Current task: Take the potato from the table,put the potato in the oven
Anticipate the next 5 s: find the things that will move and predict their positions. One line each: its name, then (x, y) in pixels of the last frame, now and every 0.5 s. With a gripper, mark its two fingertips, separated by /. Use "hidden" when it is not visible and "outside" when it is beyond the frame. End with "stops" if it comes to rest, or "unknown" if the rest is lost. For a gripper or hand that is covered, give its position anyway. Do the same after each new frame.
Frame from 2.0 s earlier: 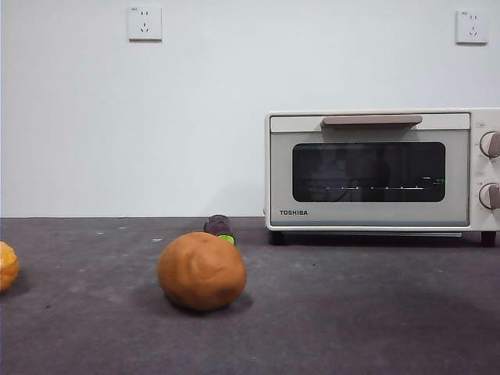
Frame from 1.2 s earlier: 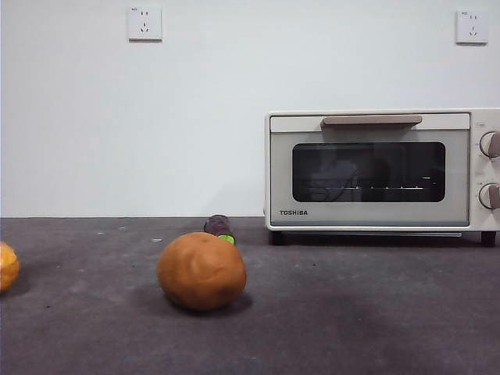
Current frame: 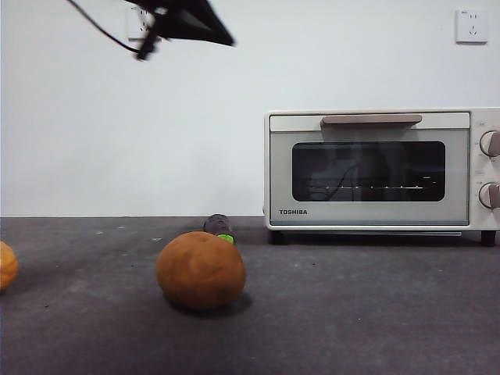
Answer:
toaster oven door: (370, 170) (370, 170) (370, 170) (370, 170) (370, 170) (370, 170) (371, 170) (374, 171) (380, 176) (384, 187) (387, 196)
left gripper: (231, 45)/(234, 43) (308, 56)/(311, 54) (329, 85)/(332, 82) (346, 93)/(349, 90) (350, 112)/(354, 109) (349, 116)/(352, 114) (353, 117)/(357, 115) (367, 124)/(370, 122) (377, 139)/(381, 136) (390, 163)/(395, 160) (390, 189)/(395, 186)

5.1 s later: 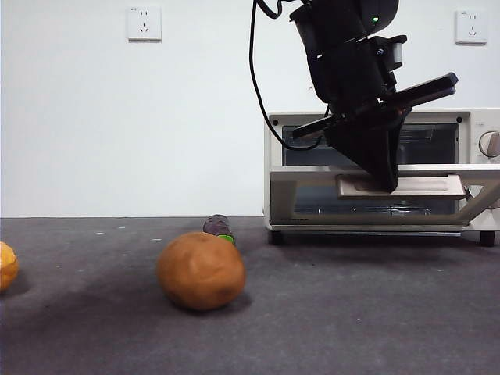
toaster oven door: (387, 197) (389, 230) stops
left gripper: (390, 192)/(395, 189) (398, 224)/(402, 222) (402, 209)/(407, 207) (415, 121)/(420, 120) outside outside outside outside outside outside outside
right gripper: outside outside outside outside outside outside outside (192, 58)/(267, 75) (153, 181)/(244, 191) (148, 275)/(244, 270) (147, 281)/(244, 275)

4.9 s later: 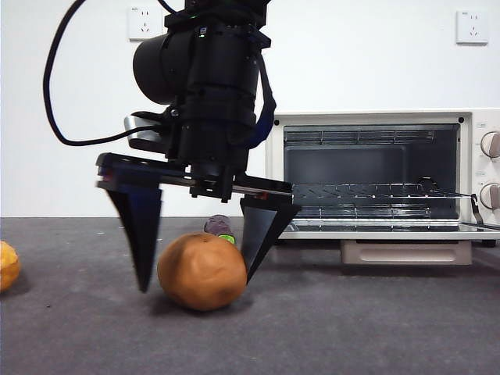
brown potato: (202, 271) (208, 201) (285, 110) (394, 136) (363, 149) (380, 156) (374, 168) (377, 173) stops
right gripper: (144, 291)/(244, 284) (175, 214)/(246, 210) (263, 126)/(317, 112) (366, 152)/(421, 146) (339, 162)/(386, 164) (355, 166)/(402, 169) (341, 173)/(403, 181) (341, 168)/(410, 179) (367, 89)/(452, 93) outside outside

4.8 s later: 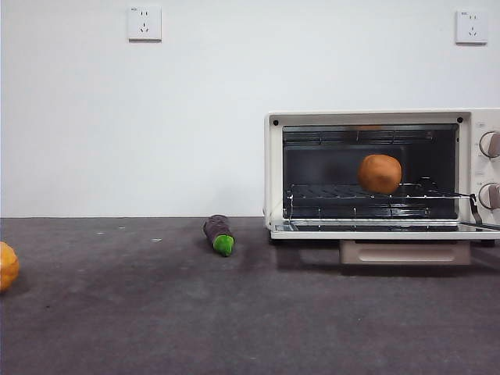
brown potato: (380, 173) (380, 173) (380, 173) (380, 173) (380, 170) (378, 164) (371, 167) (366, 170) stops
toaster oven door: (389, 231) (389, 231) (389, 231) (389, 229) (390, 221) (387, 194) (377, 178) (370, 170) stops
left gripper: outside (244, 114)/(247, 111) (262, 194)/(266, 191) (278, 256)/(281, 253) (289, 251)/(292, 247) (303, 215)/(305, 212) (308, 176)/(309, 173) (307, 102)/(309, 100) outside outside outside

